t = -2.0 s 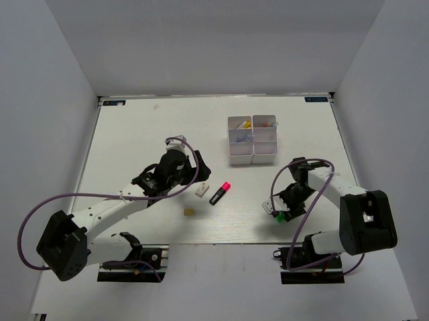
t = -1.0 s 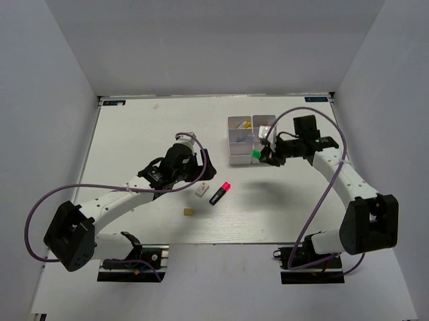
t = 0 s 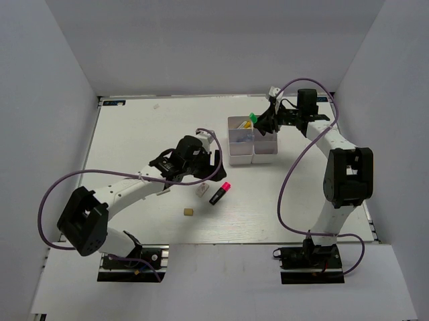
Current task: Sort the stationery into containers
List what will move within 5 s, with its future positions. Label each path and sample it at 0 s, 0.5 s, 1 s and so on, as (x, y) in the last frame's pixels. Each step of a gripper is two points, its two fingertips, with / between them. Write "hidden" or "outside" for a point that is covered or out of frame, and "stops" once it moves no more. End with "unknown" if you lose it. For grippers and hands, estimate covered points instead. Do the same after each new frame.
green-capped highlighter: (259, 125) (264, 131) (270, 136) (270, 136) (270, 136) (270, 136) (270, 136) (270, 136) (270, 136) hidden (270, 136)
pink-capped black highlighter: (220, 193) (220, 193) (220, 193) (224, 190) (234, 181) (261, 140) (270, 129) (272, 124) (268, 131) (269, 138) (269, 138)
robot's left gripper: (209, 170)/(226, 174) (216, 172)/(233, 178) (222, 178)/(232, 183) (219, 185)/(230, 191) (224, 188)/(229, 191) (261, 134)/(267, 137) (270, 124)/(276, 127) (268, 114)/(274, 117) (264, 118)/(275, 123) (262, 110)/(279, 118) (194, 144)/(216, 142)
robot's right gripper: (254, 125)/(256, 120) (257, 128)/(260, 120) (275, 119)/(277, 116) (280, 127)/(285, 123) (278, 132)/(292, 123) (298, 128)/(298, 128) (295, 135)/(295, 135) (296, 136)/(296, 136) (289, 143)/(294, 141) (283, 155)/(288, 143) (259, 185)/(254, 166)

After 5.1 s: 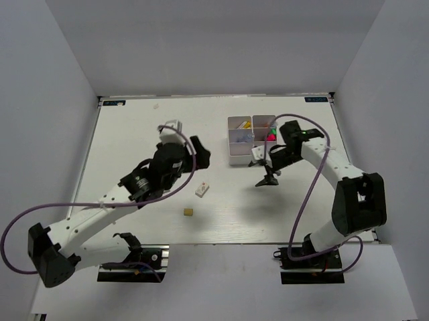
white eraser with red mark: (202, 190) (202, 190) (202, 190) (202, 190) (207, 184) (225, 158) (239, 150) (239, 152) stops
robot's left gripper: (187, 154)/(209, 151) (159, 195)/(178, 183) (156, 210)/(172, 196) (156, 214)/(172, 201) (164, 215)/(180, 202) (174, 214)/(190, 201) (178, 213)/(194, 200) (179, 214)/(195, 202) (184, 211)/(198, 203) (184, 217)/(198, 209) (187, 217)/(199, 208)
robot's right gripper: (254, 185)/(248, 167) (219, 182)/(216, 177) (208, 193)/(199, 182) (204, 192)/(198, 185) (209, 190)/(206, 185) (228, 163)/(228, 157) (245, 151)/(246, 145) (243, 154)/(244, 144) (239, 148)/(242, 138) (240, 147)/(243, 137) (241, 154)/(244, 144)

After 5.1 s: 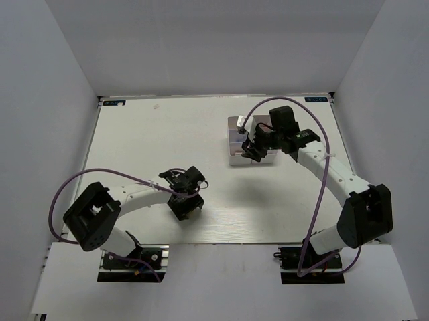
small tan eraser: (188, 212) (190, 213) (190, 213) hidden hidden (262, 137) (265, 138) (265, 138) hidden hidden hidden
robot's left gripper: (187, 217)/(199, 207) (185, 218)/(195, 209) (187, 215)/(193, 210) (194, 197)/(200, 194) (234, 162)/(239, 163) (258, 141)/(263, 144) (261, 140)/(266, 143) (261, 144)/(266, 147) (259, 152)/(264, 154) (259, 148)/(267, 152) (256, 146)/(267, 151)
robot's right gripper: (241, 155)/(244, 144) (244, 157)/(247, 147) (245, 158)/(248, 148) (251, 145)/(264, 131) (277, 130)/(277, 130) (284, 131)/(284, 131) (286, 134)/(286, 134) (288, 136)/(288, 136) (287, 136)/(287, 136) (287, 136)/(287, 136) (281, 138)/(288, 136)

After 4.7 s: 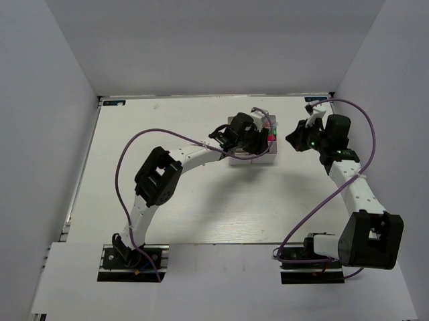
plain off-white eraser: hidden hidden hidden (163, 191) (163, 191) (164, 191) (164, 192) (205, 164) (243, 148) (267, 146) (267, 145)
robot's left gripper: (260, 146)/(269, 150) (237, 146)/(255, 152) (176, 171)/(195, 162) (141, 178)/(153, 163) (139, 177)/(152, 162) (139, 176)/(152, 162) (141, 176)/(154, 162) (161, 169)/(176, 163) (189, 173)/(206, 169) (194, 174)/(211, 171) (192, 178)/(209, 174)
robot's right gripper: (287, 137)/(287, 137) (273, 146)/(282, 138) (238, 178)/(236, 162) (189, 184)/(184, 171) (170, 203)/(164, 189) (164, 197)/(161, 184) (165, 190)/(165, 189) (206, 158)/(206, 155) (256, 150)/(257, 148) (272, 153)/(273, 151) (268, 148)/(270, 145)

